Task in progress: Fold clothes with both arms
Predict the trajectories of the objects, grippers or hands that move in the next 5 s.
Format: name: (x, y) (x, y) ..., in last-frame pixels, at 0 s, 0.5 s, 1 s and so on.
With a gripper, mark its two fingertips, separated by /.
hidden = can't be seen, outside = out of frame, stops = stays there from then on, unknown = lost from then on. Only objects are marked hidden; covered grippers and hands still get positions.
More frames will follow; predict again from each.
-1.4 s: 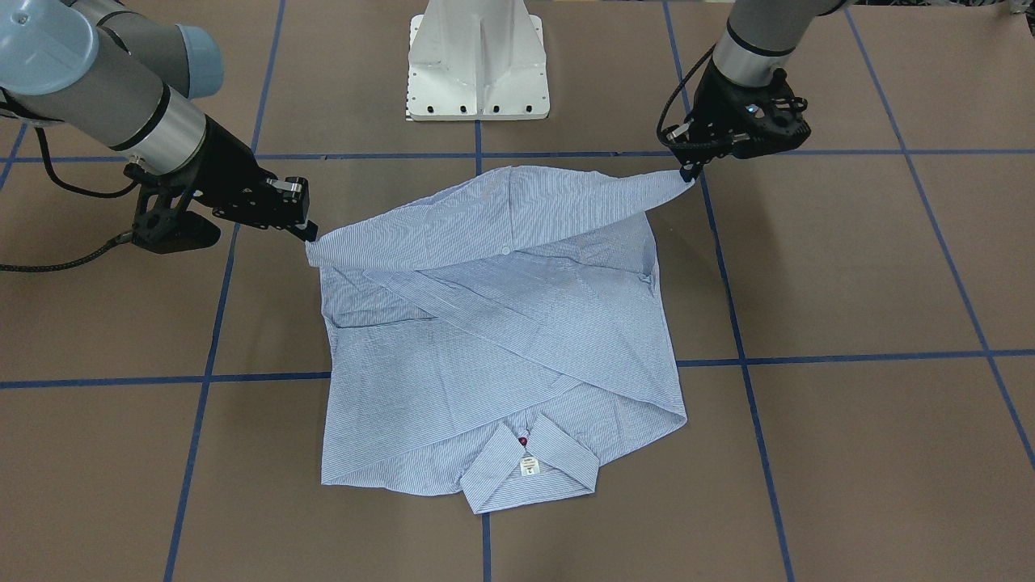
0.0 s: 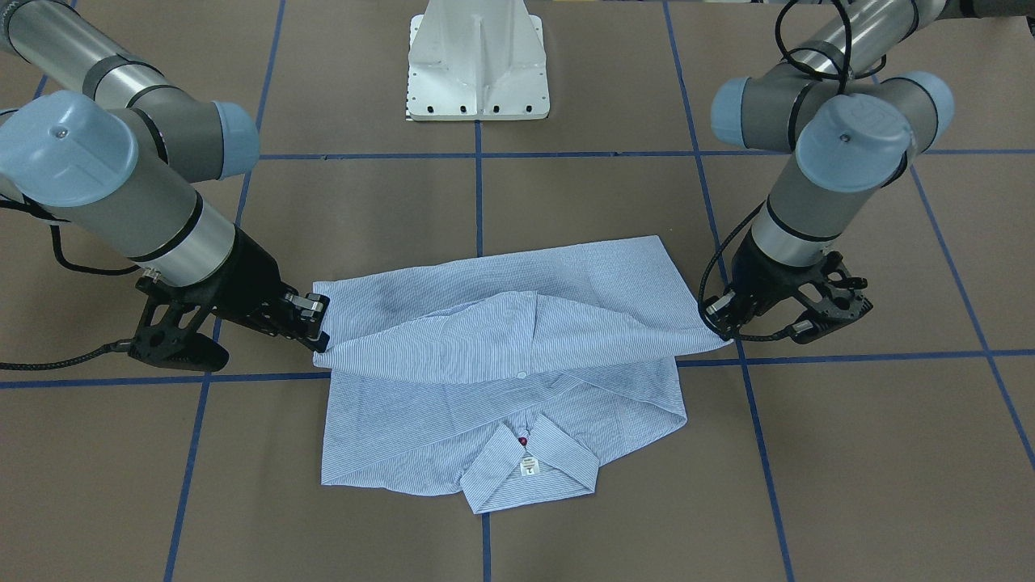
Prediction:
robot's left gripper: (723, 334)/(722, 334) (730, 364)/(729, 364) (722, 370)/(721, 371) (713, 371)/(712, 371) (716, 374)/(715, 374) (714, 375)/(713, 376) (737, 364)/(693, 382) (739, 348)/(687, 368) (736, 333)/(682, 353) stops
robot's right gripper: (323, 345)/(322, 345) (316, 380)/(316, 380) (308, 395)/(307, 395) (303, 406)/(302, 406) (307, 418)/(306, 418) (310, 425)/(308, 424) (328, 427)/(279, 420) (343, 373)/(287, 369) (338, 316)/(286, 313) (348, 300)/(297, 298) (347, 296)/(313, 294)

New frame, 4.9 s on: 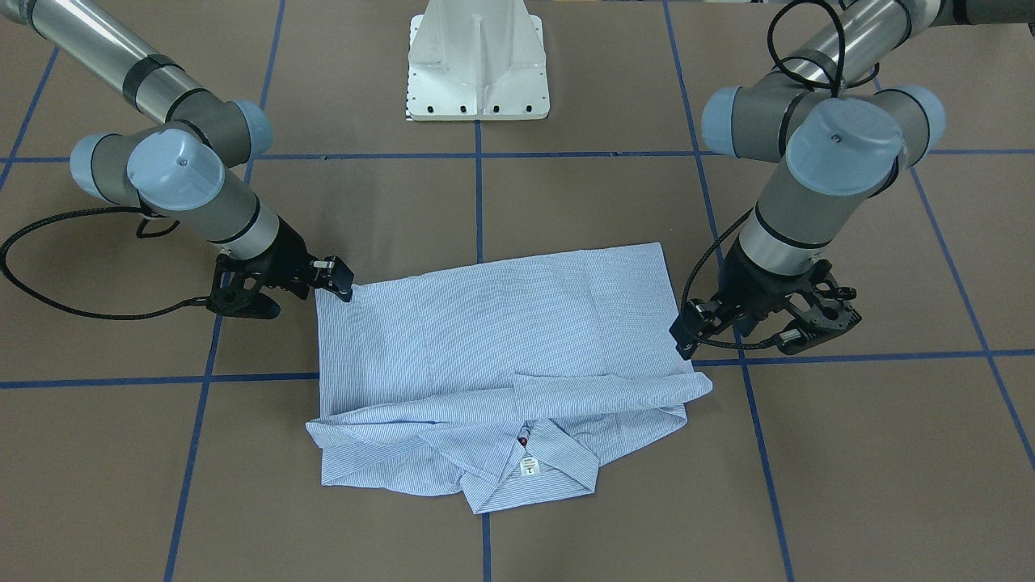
light blue striped shirt: (501, 372) (501, 372) (463, 324) (419, 268) (375, 212) (371, 210) stops
robot's left gripper: (738, 333)/(683, 353) (745, 335)/(691, 356) (749, 333)/(695, 354) (745, 320)/(690, 340) (731, 308)/(676, 327) (688, 276)/(634, 291) (597, 208)/(551, 222) (555, 188)/(514, 202) (562, 201)/(524, 217) stops
robot's right gripper: (350, 297)/(304, 294) (338, 285)/(333, 285) (315, 240)/(315, 240) (277, 124)/(276, 124) (303, 61)/(303, 61) (312, 60)/(300, 57) (337, 119)/(295, 111) (342, 153)/(299, 150) (345, 161)/(302, 159) stops

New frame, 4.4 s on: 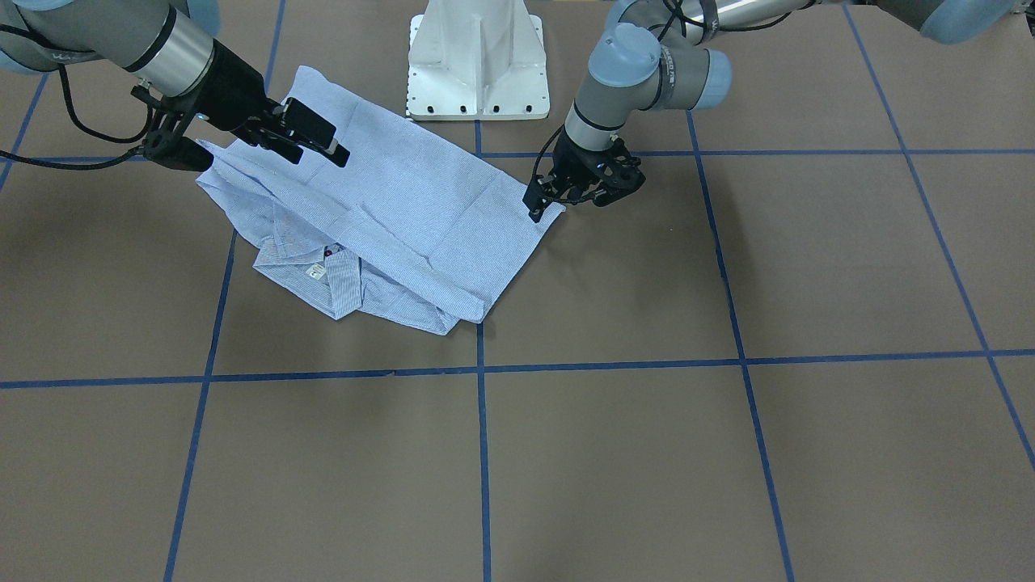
light blue striped shirt: (367, 209) (367, 209) (367, 209) (367, 209) (384, 227) (414, 260) (437, 287) (442, 300) (448, 314) (451, 322) (451, 322)
robot's left gripper: (569, 203)/(534, 219) (565, 200)/(532, 215) (553, 205)/(538, 212) (549, 206)/(541, 210) (557, 226)/(557, 226) (580, 294)/(580, 294) (571, 385)/(571, 385) (561, 433)/(560, 434) (560, 440)/(558, 441) (557, 442)/(550, 445) (591, 427)/(551, 437)
robot's right gripper: (346, 162)/(302, 159) (345, 161)/(302, 159) (344, 163)/(301, 161) (343, 165)/(300, 162) (332, 169)/(289, 168) (321, 183)/(275, 190) (320, 190)/(273, 197) (323, 193)/(276, 201) (327, 197)/(279, 205) (335, 199)/(287, 208) (372, 214)/(317, 225)

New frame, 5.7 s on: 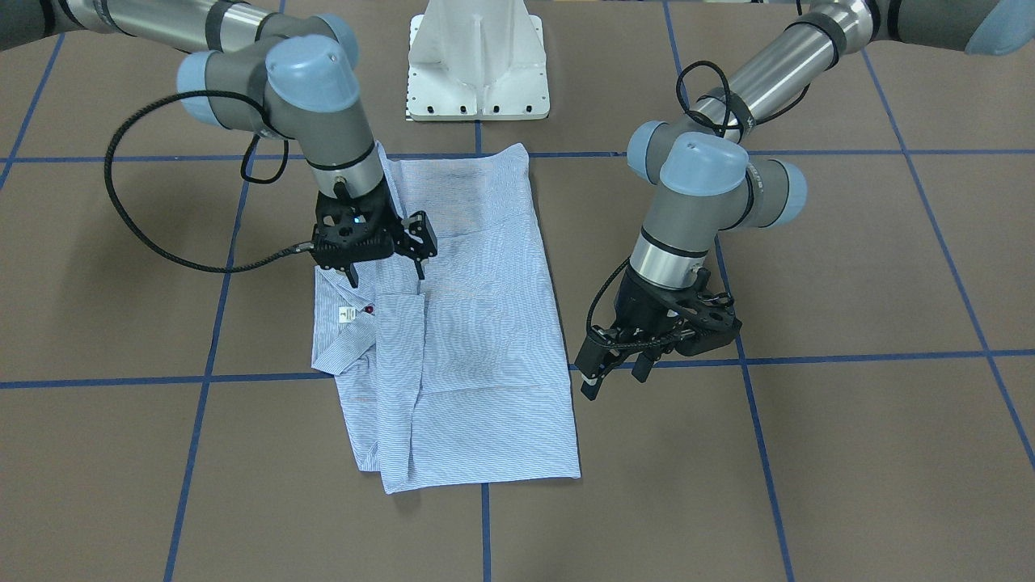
robot's right gripper: (421, 293)/(361, 301) (427, 304)/(368, 314) (431, 299)/(375, 310) (421, 298)/(365, 308) (408, 303)/(351, 314) (373, 314)/(314, 324) (346, 309)/(285, 319) (327, 302)/(265, 313) (390, 265)/(334, 282) (410, 249)/(359, 266) (405, 256)/(355, 273)

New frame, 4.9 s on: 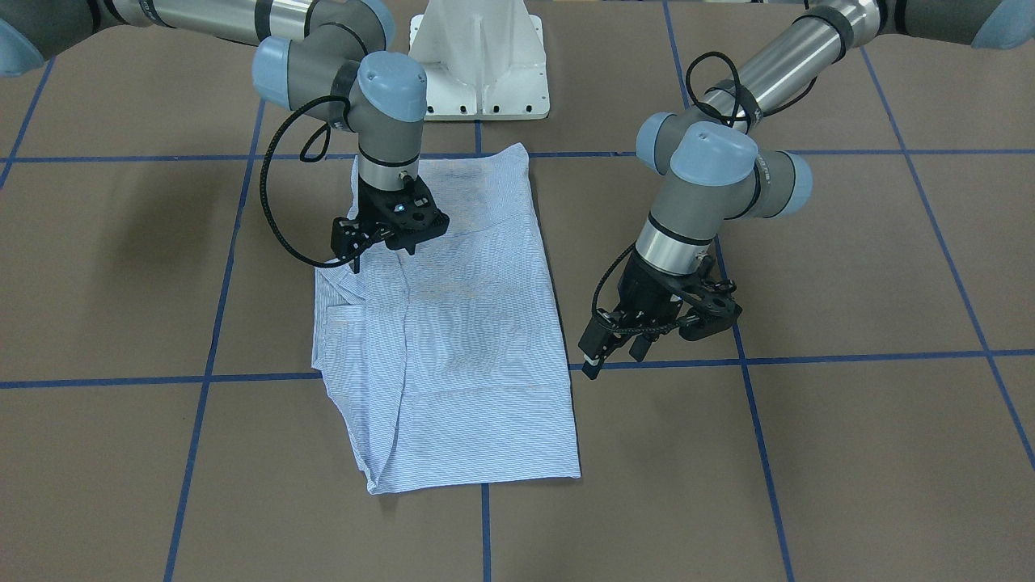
robot's left gripper: (633, 360)/(589, 375) (633, 359)/(589, 375) (631, 359)/(587, 374) (624, 354)/(580, 369) (614, 349)/(570, 363) (604, 335)/(559, 347) (597, 264)/(555, 268) (550, 198)/(512, 202) (537, 167)/(500, 175) (530, 164)/(499, 171) (511, 169)/(511, 169)
robot's right gripper: (407, 253)/(357, 270) (401, 261)/(351, 277) (391, 268)/(341, 284) (361, 286)/(308, 303) (318, 302)/(262, 320) (313, 296)/(254, 316) (338, 246)/(278, 269) (349, 201)/(287, 221) (355, 188)/(294, 208) stops

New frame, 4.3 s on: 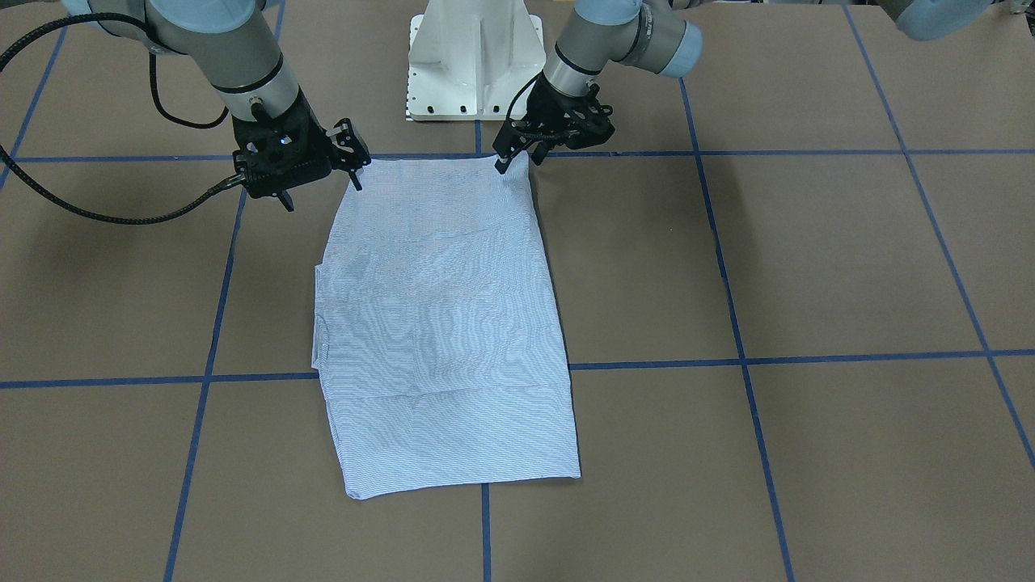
robot's left gripper: (534, 163)/(499, 171) (521, 168)/(504, 171) (509, 164)/(509, 164) (511, 155)/(511, 155) (512, 154)/(512, 154) (512, 149)/(512, 149) (510, 138)/(509, 138) (506, 136)/(505, 136) stops
robot's right gripper: (357, 187)/(294, 207) (356, 189)/(294, 208) (371, 185)/(310, 196) (396, 175)/(339, 173) (411, 169)/(359, 158) (415, 163)/(367, 147) (404, 174)/(358, 154) stops

